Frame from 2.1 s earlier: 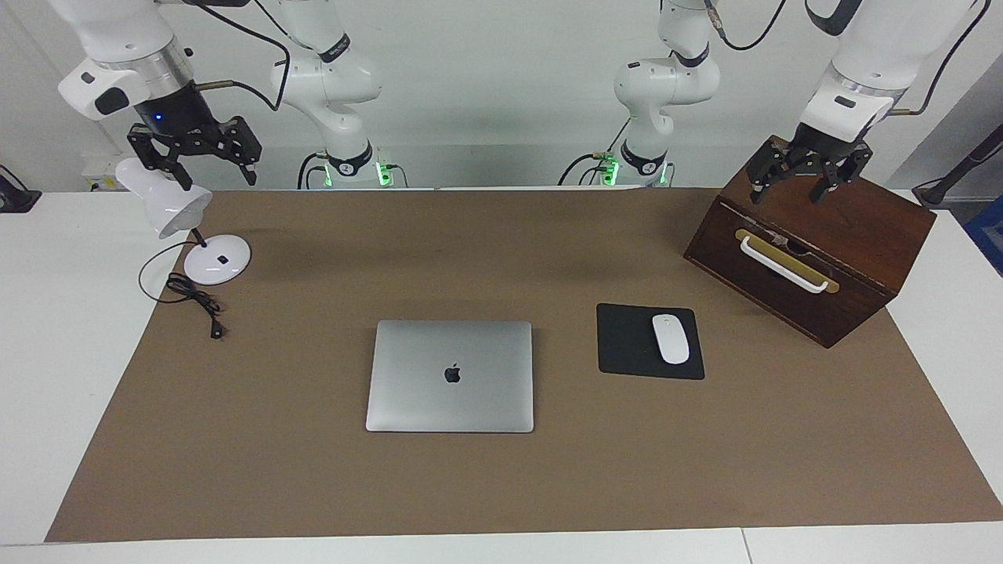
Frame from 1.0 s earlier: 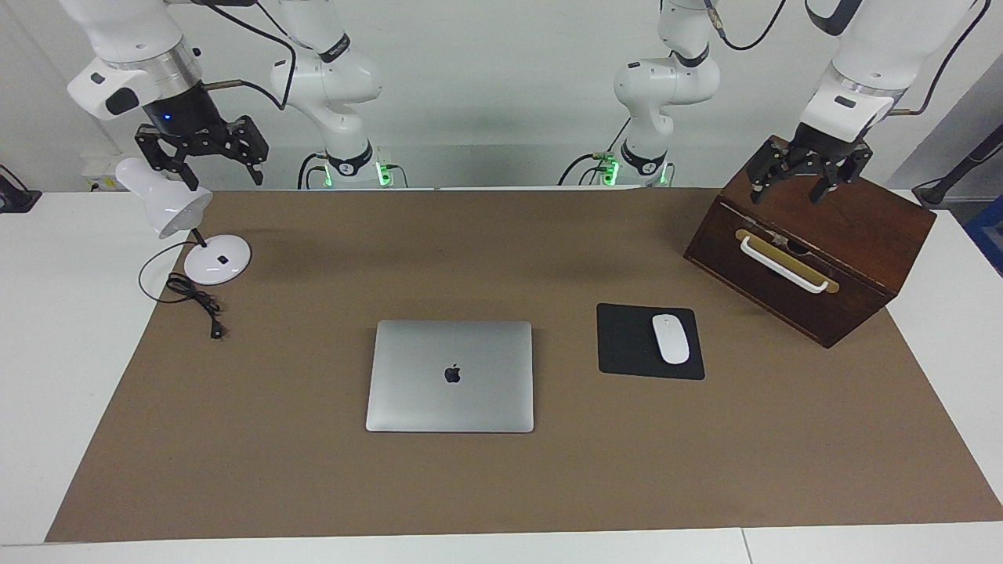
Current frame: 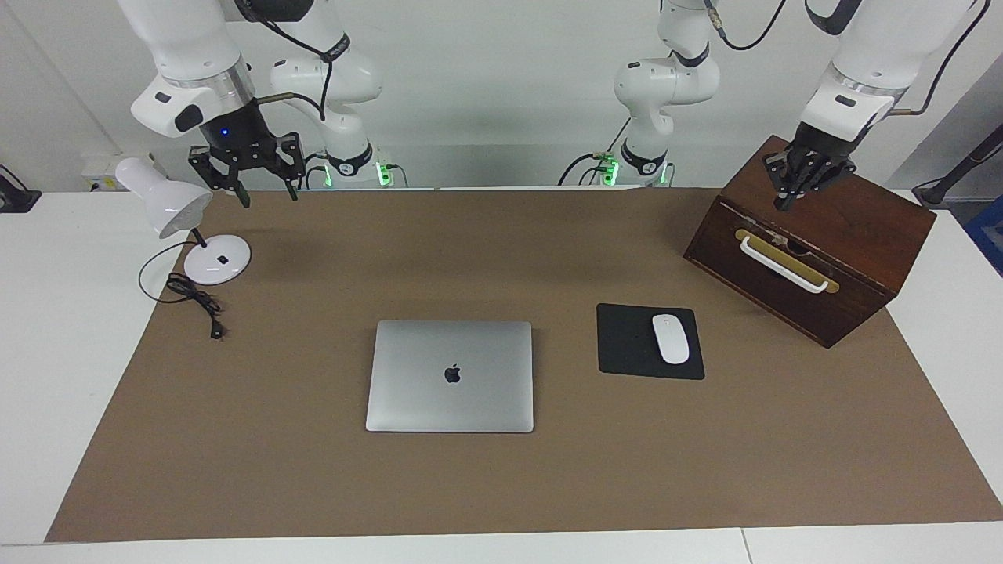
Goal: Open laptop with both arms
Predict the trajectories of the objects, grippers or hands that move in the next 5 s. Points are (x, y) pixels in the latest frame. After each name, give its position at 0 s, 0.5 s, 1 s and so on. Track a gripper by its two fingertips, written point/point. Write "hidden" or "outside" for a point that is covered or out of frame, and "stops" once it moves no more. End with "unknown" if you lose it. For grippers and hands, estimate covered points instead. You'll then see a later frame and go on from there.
robot's left gripper: (783, 205)/(783, 205) (791, 218)/(791, 218) (745, 251)/(746, 251) (701, 254)/(701, 254) (666, 255)/(666, 255) (629, 259)/(629, 259) (592, 273)/(593, 273) (568, 289)/(568, 289) (555, 296)/(555, 296) (546, 304)/(546, 304) (539, 312)/(540, 313)
robot's right gripper: (248, 203)/(294, 196) (303, 230)/(332, 223) (351, 253)/(376, 244) (383, 276)/(401, 266) (406, 289)/(418, 279) (412, 318)/(423, 309) stops

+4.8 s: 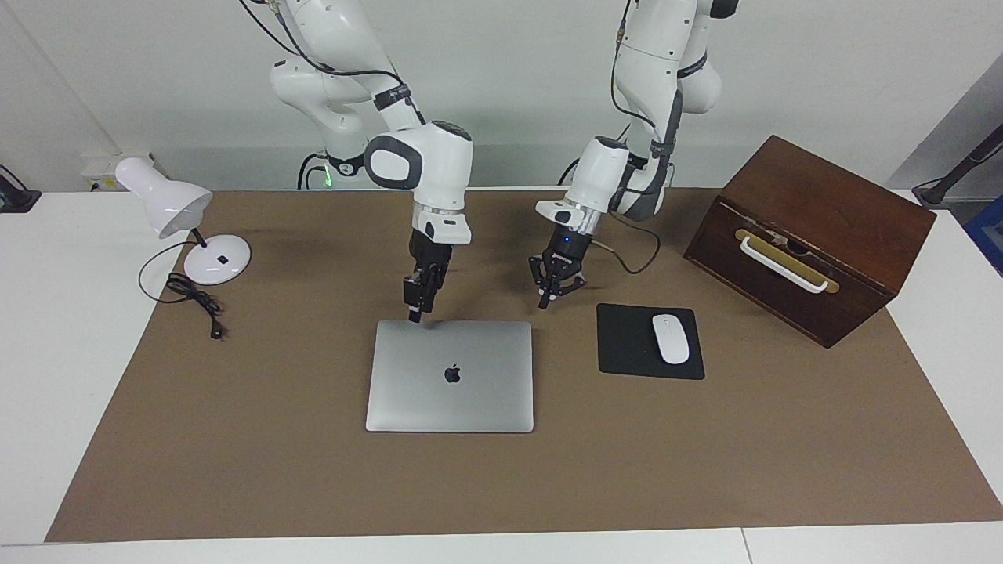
robot's left gripper: (542, 310)/(542, 310) (532, 316)/(532, 316) (527, 319)/(527, 320) (523, 325)/(523, 326) (521, 330)/(521, 331) (523, 334)/(524, 334) stops

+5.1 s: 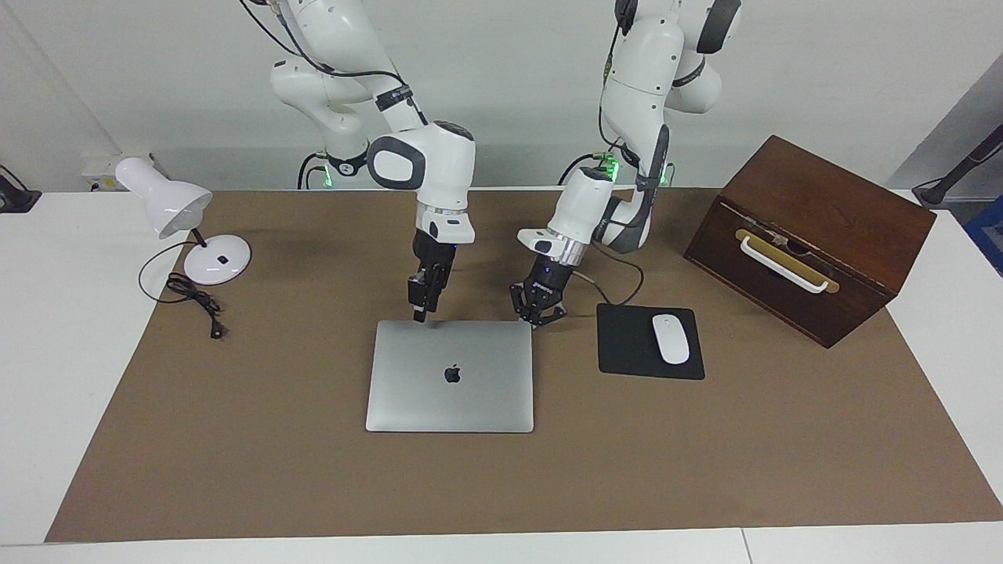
robot's right gripper: (420, 321)/(431, 312) (422, 322)/(433, 313) (442, 320)/(452, 311) (447, 323)/(455, 313) (445, 329)/(452, 320) (445, 333)/(453, 324) (447, 337)/(453, 328) (436, 352)/(443, 341) (426, 358)/(434, 347) (418, 365)/(427, 351) (403, 384)/(411, 369)

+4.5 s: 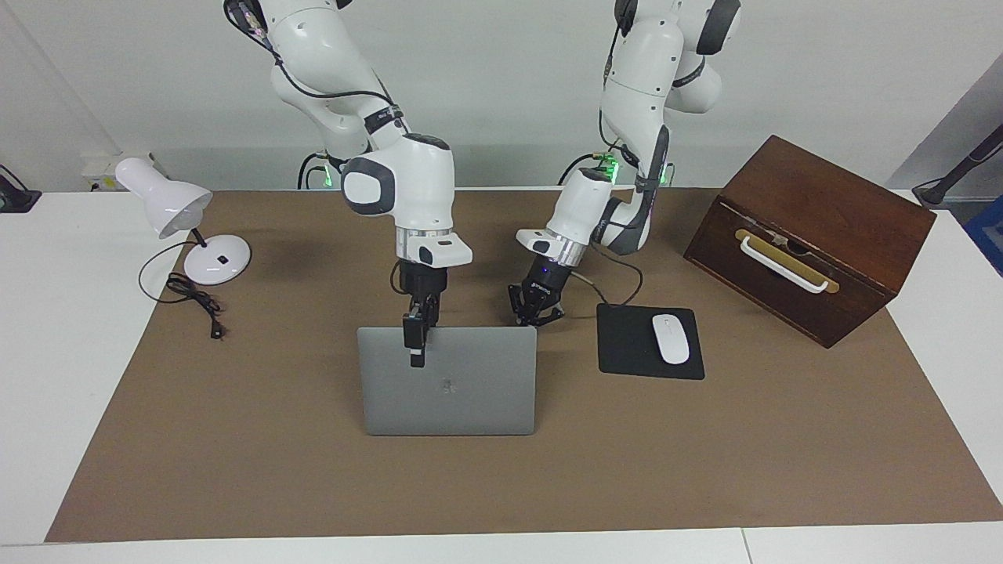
robot's right gripper: (418, 365)/(426, 351) (401, 386)/(410, 370) (398, 392)/(407, 376) (383, 408)/(394, 391) (383, 420)/(394, 402) (383, 429)/(394, 410) (375, 418)/(387, 398) (383, 364)/(399, 345) (380, 330)/(398, 312) (361, 281)/(389, 261) (334, 258)/(369, 241)

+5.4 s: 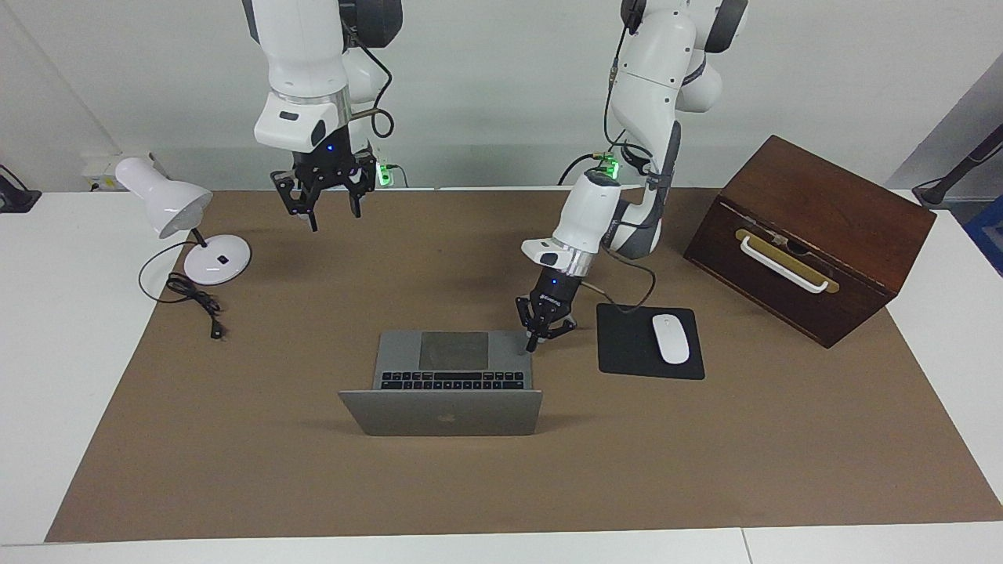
robot's left gripper: (531, 352)/(531, 352) (544, 349)/(545, 349) (556, 342)/(556, 343) (573, 340)/(573, 340) (588, 338)/(589, 338) (615, 336)/(615, 336) (663, 325)/(663, 325) (712, 295)/(712, 295) (751, 262)/(752, 262) (771, 227)/(772, 227) (783, 219)/(784, 219)
robot's right gripper: (314, 226)/(354, 214) (296, 206)/(349, 196) (253, 200)/(312, 193) (243, 194)/(303, 188) (228, 209)/(290, 204) (227, 210)/(288, 205) (231, 210)/(292, 204) (225, 209)/(287, 204) stops

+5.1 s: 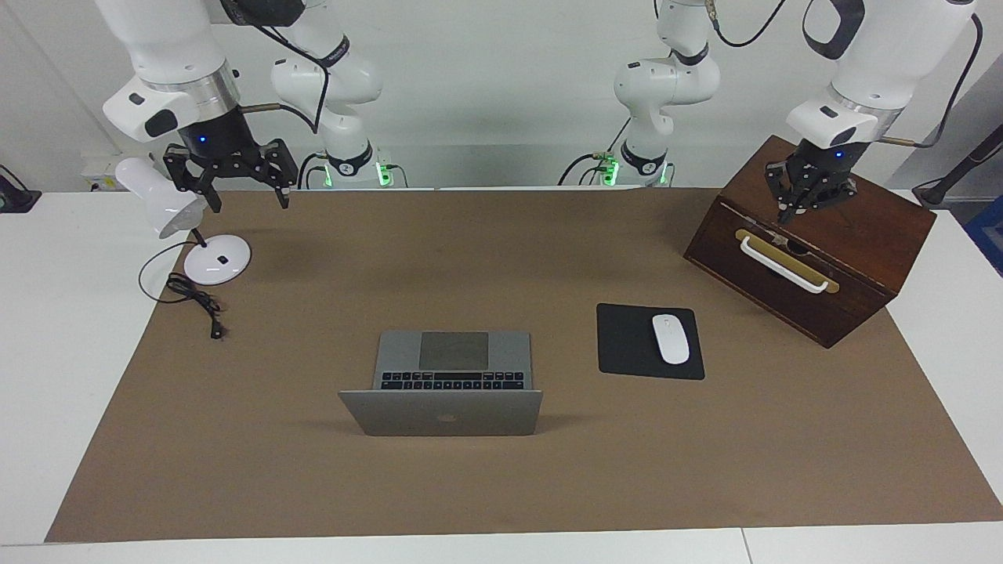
robot's left gripper: (785, 218)/(785, 218) (802, 216)/(803, 216) (804, 218)/(805, 218) (800, 219)/(801, 219) (786, 220)/(827, 218) (786, 213)/(842, 210) (779, 208)/(835, 205) (771, 206)/(826, 204) stops
robot's right gripper: (220, 207)/(283, 204) (220, 208)/(283, 204) (219, 208)/(282, 204) (198, 208)/(260, 207) (198, 208)/(261, 208) (198, 208)/(261, 208) (199, 209)/(261, 208) (227, 207)/(286, 206) (236, 206)/(295, 205) (217, 205)/(275, 206) unknown

